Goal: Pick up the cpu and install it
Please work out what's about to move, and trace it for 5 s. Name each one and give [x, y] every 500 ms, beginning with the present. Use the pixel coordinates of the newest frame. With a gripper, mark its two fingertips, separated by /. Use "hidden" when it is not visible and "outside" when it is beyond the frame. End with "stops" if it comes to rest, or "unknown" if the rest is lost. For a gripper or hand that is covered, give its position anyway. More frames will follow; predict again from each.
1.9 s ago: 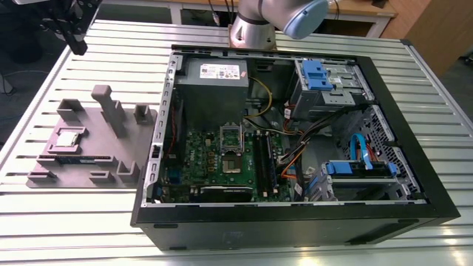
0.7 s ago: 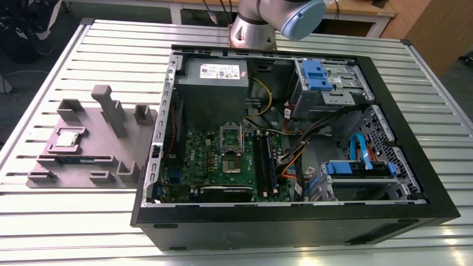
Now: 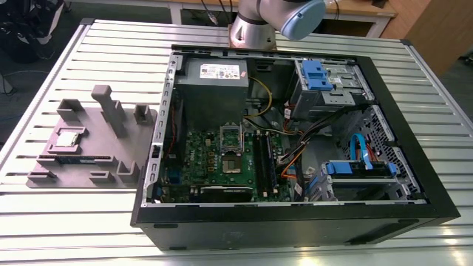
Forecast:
gripper: [50, 63]/[50, 63] [53, 67]/[53, 67] [54, 68]/[53, 68] [55, 69]/[54, 69] [56, 71]/[55, 71] [57, 73]/[57, 72] [58, 74]/[58, 74] [59, 75]/[58, 75] stops

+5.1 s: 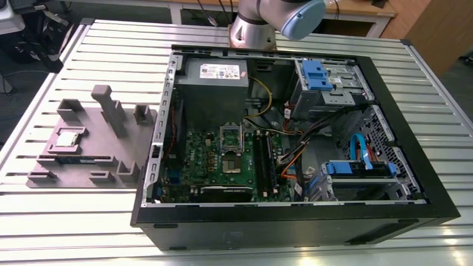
gripper: [60, 78]/[60, 78] [61, 78]/[61, 78] [62, 79]/[61, 79] [62, 80]/[62, 80] [62, 80]/[62, 80] [64, 81]/[63, 81] [65, 83]/[65, 83] [65, 86]/[64, 86] [64, 89]/[64, 89] [66, 93]/[65, 93] [66, 98]/[66, 98]

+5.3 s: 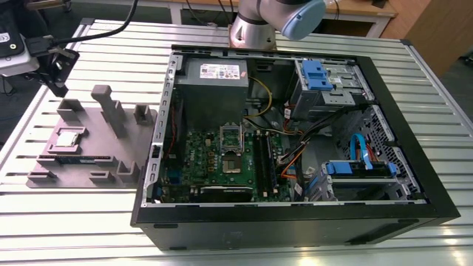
gripper: [66, 102]/[66, 101] [67, 106]/[67, 106] [68, 110]/[68, 110] [68, 111]/[68, 111] stops

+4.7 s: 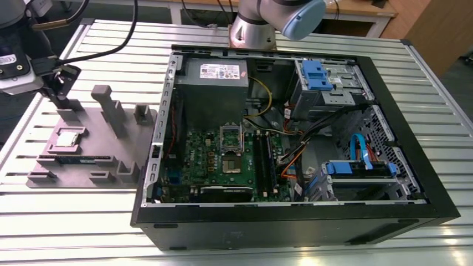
gripper: [67, 113]/[67, 113] [67, 115]/[66, 115] [66, 118]/[66, 118] [64, 120]/[64, 120] [64, 124]/[64, 124] [65, 128]/[65, 128] [67, 132]/[66, 132] [68, 135]/[67, 135] [68, 137]/[67, 137] [68, 139]/[68, 139] [68, 141]/[68, 141]

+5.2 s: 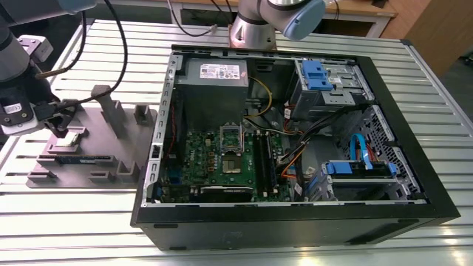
gripper: [68, 142]/[68, 142] [68, 143]/[68, 143] [69, 143]/[68, 143] [70, 144]/[70, 144] [70, 144]/[70, 144] [70, 144]/[70, 144] [70, 144]/[70, 144] [70, 144]/[70, 144] [75, 145]/[65, 144] [80, 144]/[59, 143] [81, 144]/[57, 143]

